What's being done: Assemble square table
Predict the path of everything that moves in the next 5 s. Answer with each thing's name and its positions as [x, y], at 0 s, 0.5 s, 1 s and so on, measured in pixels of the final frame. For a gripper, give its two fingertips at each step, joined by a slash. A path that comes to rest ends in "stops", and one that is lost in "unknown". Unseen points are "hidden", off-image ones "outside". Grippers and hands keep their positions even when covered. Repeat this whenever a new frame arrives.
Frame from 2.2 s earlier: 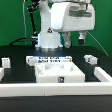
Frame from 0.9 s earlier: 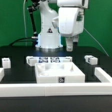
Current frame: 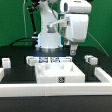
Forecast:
white square tabletop: [58, 72] [58, 72] [58, 72] [58, 72] [58, 72] [58, 72] [57, 73] [57, 73] [64, 75] [74, 76] [78, 77]
gripper: [72, 54]/[67, 51] [68, 56]/[63, 52] [64, 57]/[61, 53] [60, 61]/[57, 56] [57, 69]/[55, 63] [57, 71]/[54, 65] [56, 69]/[55, 68] [56, 68]/[55, 68] [62, 69]/[62, 69] [74, 70]/[74, 70] [75, 72]/[75, 71]

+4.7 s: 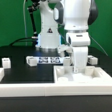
gripper: [75, 71]/[75, 71] [76, 73]/[74, 71] [77, 75]/[73, 69] [79, 63]/[78, 59] [85, 61]/[88, 57] [86, 60]/[91, 57] [91, 59]/[98, 56] [90, 59]/[99, 56] [87, 60]/[99, 57] [91, 60]/[102, 57] [93, 59]/[103, 57]

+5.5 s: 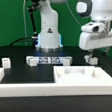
white table leg: [91, 60] [91, 60] [91, 60] [91, 60] [91, 60] [91, 60] [91, 60] [91, 60] [86, 52] [82, 46] [79, 43]
gripper: [94, 58]/[104, 55] [90, 59]/[100, 57] [88, 58]/[98, 56] [88, 58]/[99, 56] [88, 59]/[99, 57] [87, 61]/[98, 59] [88, 61]/[97, 60] [90, 61]/[95, 60] [87, 53]/[92, 52] [83, 49]/[89, 48] [78, 45]/[84, 43]

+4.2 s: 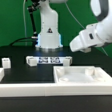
white table leg: [84, 48] [81, 45] [79, 43] [80, 47] [81, 50] [82, 52] [87, 54] [92, 57] [93, 59] [96, 60] [99, 61]
gripper: [84, 49]/[90, 48] [80, 50]/[86, 48] [78, 43]/[83, 42] [78, 45]/[83, 44] [77, 44]/[82, 44] [81, 48]/[88, 46] [80, 50]/[87, 49] [88, 53]/[96, 52] [84, 54]/[92, 53] [94, 54]/[102, 53] [95, 55]/[103, 54]

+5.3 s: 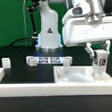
white table leg: [100, 63] [100, 67] [100, 68] [101, 68] [101, 68] [100, 68] [99, 68] stops
gripper: [96, 57]/[104, 56] [96, 61]/[104, 60] [96, 62]/[104, 61] [96, 62]/[105, 61] [94, 62]/[107, 61] [91, 63]/[109, 61] [89, 56]/[107, 55] [92, 57]/[110, 54] [94, 59]/[111, 53] [91, 60]/[109, 55] [89, 61]/[107, 56]

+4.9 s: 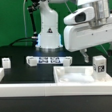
white table leg: [99, 69] [99, 69] [99, 69] [99, 69] [99, 69] [99, 69] [98, 69] [99, 69] [100, 69] [102, 68] [99, 69]
gripper: [90, 61]/[108, 56] [87, 63]/[105, 58] [88, 63]/[107, 58] [89, 66]/[108, 60] [94, 64]/[103, 62] [94, 64]/[104, 62] [93, 64]/[103, 63] [93, 63]/[101, 63] [96, 62]/[101, 63] [101, 61]/[104, 63] [97, 60]/[105, 64]

